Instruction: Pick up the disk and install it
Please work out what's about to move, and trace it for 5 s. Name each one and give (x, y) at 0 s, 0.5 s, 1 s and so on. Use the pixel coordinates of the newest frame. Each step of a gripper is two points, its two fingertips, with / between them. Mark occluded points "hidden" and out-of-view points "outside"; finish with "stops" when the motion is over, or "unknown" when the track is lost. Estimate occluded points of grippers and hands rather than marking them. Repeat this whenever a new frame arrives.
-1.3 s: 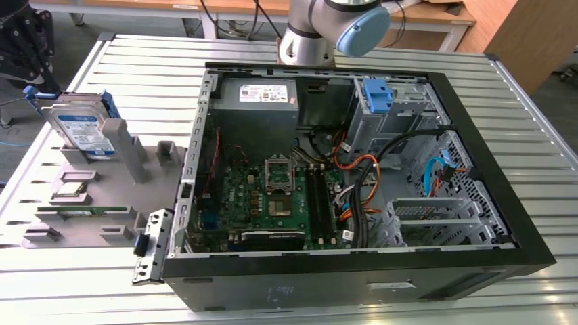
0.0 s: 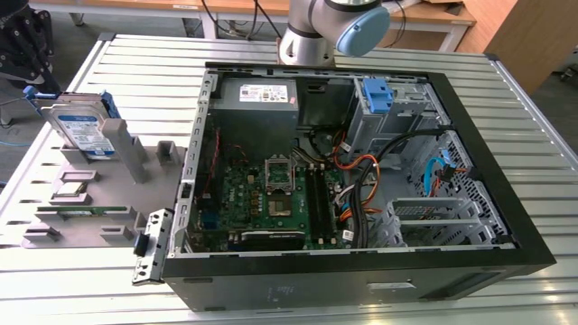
gripper: (53, 100)/(53, 100) (53, 100)/(53, 100) (53, 100)/(53, 100) (53, 100)/(53, 100) (54, 101)/(54, 101) (56, 101)/(56, 101) (61, 101)/(61, 101) stops

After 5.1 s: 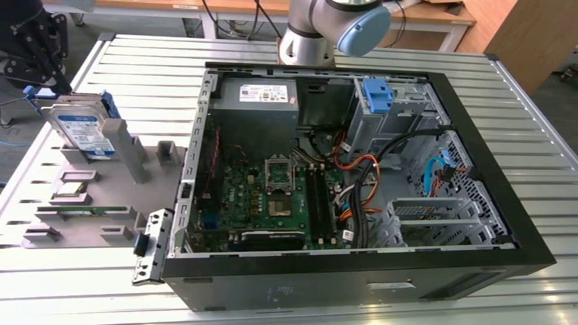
gripper: (65, 100)/(65, 100) (65, 100)/(65, 100) (65, 100)/(65, 100) (65, 100)/(65, 100) (65, 100)/(65, 100) (66, 99)/(64, 102) (69, 94)/(60, 106) (71, 89)/(56, 110) stops

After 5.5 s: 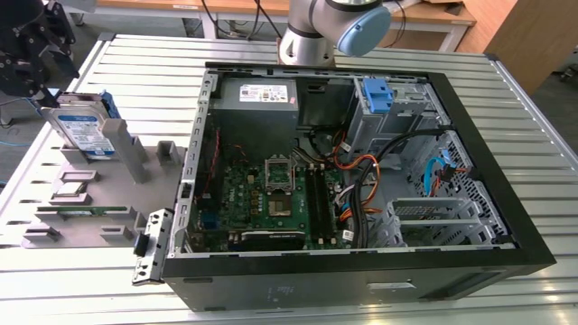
gripper: (73, 86)/(54, 114) (73, 86)/(54, 114) (73, 86)/(54, 114) (73, 86)/(54, 114) (74, 87)/(54, 115) (74, 87)/(55, 115) (74, 88)/(55, 116) (75, 89)/(56, 117) (77, 92)/(58, 120) (78, 95)/(60, 123) (79, 98)/(62, 126)

